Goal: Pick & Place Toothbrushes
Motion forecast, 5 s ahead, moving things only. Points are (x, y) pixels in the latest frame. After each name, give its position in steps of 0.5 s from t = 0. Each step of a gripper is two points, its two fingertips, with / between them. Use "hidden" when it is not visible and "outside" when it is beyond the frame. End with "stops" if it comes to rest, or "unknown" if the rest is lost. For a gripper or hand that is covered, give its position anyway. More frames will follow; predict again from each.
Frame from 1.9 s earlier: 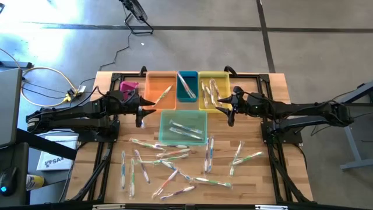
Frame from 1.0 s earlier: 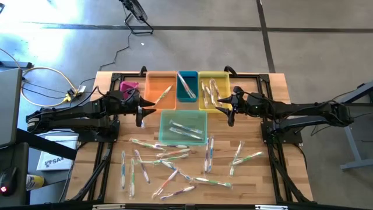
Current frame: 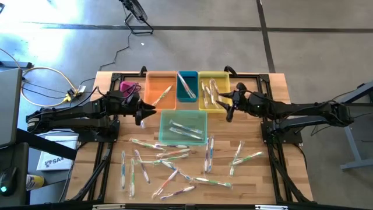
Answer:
robot's left gripper: (155, 107)/(156, 111) (154, 102)/(156, 106) (154, 103)/(156, 106) (153, 105)/(155, 107) (149, 109)/(152, 111) (147, 116)/(150, 117) (146, 120)/(148, 121) (137, 116)/(137, 116) (138, 116)/(138, 116) (135, 119)/(141, 120) (139, 122)/(145, 122)
robot's right gripper: (216, 101)/(218, 95) (218, 89)/(222, 82) (220, 85)/(224, 79) (219, 88)/(223, 82) stops

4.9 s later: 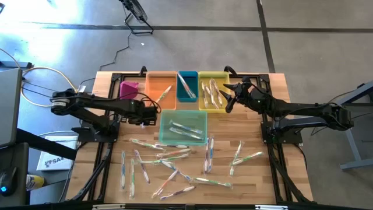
wrapped blue toothbrush: (141, 114) (141, 114) (141, 114) (141, 114) (139, 110) (141, 101) (151, 90) (162, 92) (171, 102) (177, 111) (180, 117)
robot's left gripper: (139, 121)/(145, 122) (139, 123)/(145, 124) (140, 125)/(145, 125) (142, 125)/(144, 125) (131, 124)/(133, 124) (134, 115)/(136, 116) (147, 104)/(148, 105) (157, 99)/(158, 100) (167, 111)/(167, 113) (168, 125)/(168, 126) (169, 127)/(169, 129)

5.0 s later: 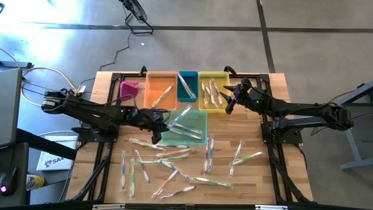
wrapped blue toothbrush: (180, 117) (183, 121) (184, 122) (185, 126) (185, 128) (185, 129) (183, 131) stops
robot's left gripper: (169, 127)/(169, 129) (168, 129)/(169, 131) (169, 129)/(170, 131) (170, 132)/(170, 134) (170, 135)/(171, 136) (170, 135)/(171, 137) (170, 134)/(171, 138) (176, 129)/(177, 134) (186, 125)/(186, 130) (190, 123)/(190, 128) (178, 114)/(178, 119)

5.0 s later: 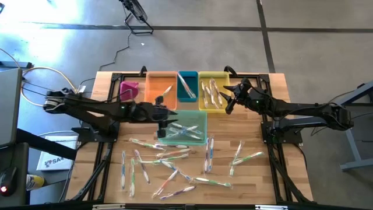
robot's left gripper: (178, 114)/(178, 119) (166, 106)/(167, 111) (161, 107)/(162, 112) (156, 104)/(157, 110) (153, 102)/(154, 107) stops
robot's right gripper: (220, 92)/(223, 87) (219, 92)/(223, 87) (219, 92)/(223, 87) (219, 93)/(222, 88) (217, 99)/(220, 93) (224, 121)/(226, 115) (234, 145)/(236, 139) (247, 156)/(248, 151) (251, 158)/(253, 152) stops

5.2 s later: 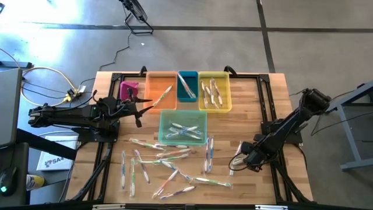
wrapped green toothbrush: (247, 158) (248, 155) (245, 153) (236, 147) (225, 136) (212, 122) (198, 109) (195, 107) stops
wrapped pale yellow toothbrush: (236, 159) (236, 152) (236, 148) stops
robot's left gripper: (153, 100)/(154, 105) (153, 100)/(154, 105) (153, 100)/(154, 105) (153, 100)/(154, 105) (152, 98)/(154, 103) (154, 94)/(156, 98) (167, 103)/(167, 108) (177, 104)/(176, 109) (184, 104)/(183, 109) (185, 102)/(185, 107) (192, 103)/(191, 109)
robot's right gripper: (252, 159)/(254, 154) (253, 158)/(253, 156) (253, 157)/(253, 157) (244, 154)/(244, 154) (232, 140)/(232, 140) (221, 125)/(221, 125) (202, 112)/(202, 112) (198, 109)/(198, 109) (195, 109)/(195, 109) stops

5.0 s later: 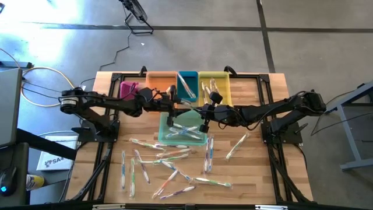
wrapped green toothbrush: (192, 107) (193, 107) (193, 107) (193, 107) (184, 100) (175, 94) (166, 87) (167, 90) (168, 93) stops
robot's left gripper: (192, 103)/(191, 109) (192, 106)/(192, 107) (192, 106)/(192, 107) (192, 103)/(192, 104) (180, 81)/(180, 82) (167, 73)/(167, 74) (167, 82)/(168, 82) (167, 84)/(168, 85) (166, 80)/(169, 81) (168, 80)/(171, 81) (169, 84)/(171, 87)
robot's right gripper: (194, 109)/(194, 108) (194, 109)/(194, 109) (194, 109)/(194, 109) (192, 111)/(195, 103) (197, 110)/(202, 101) stops

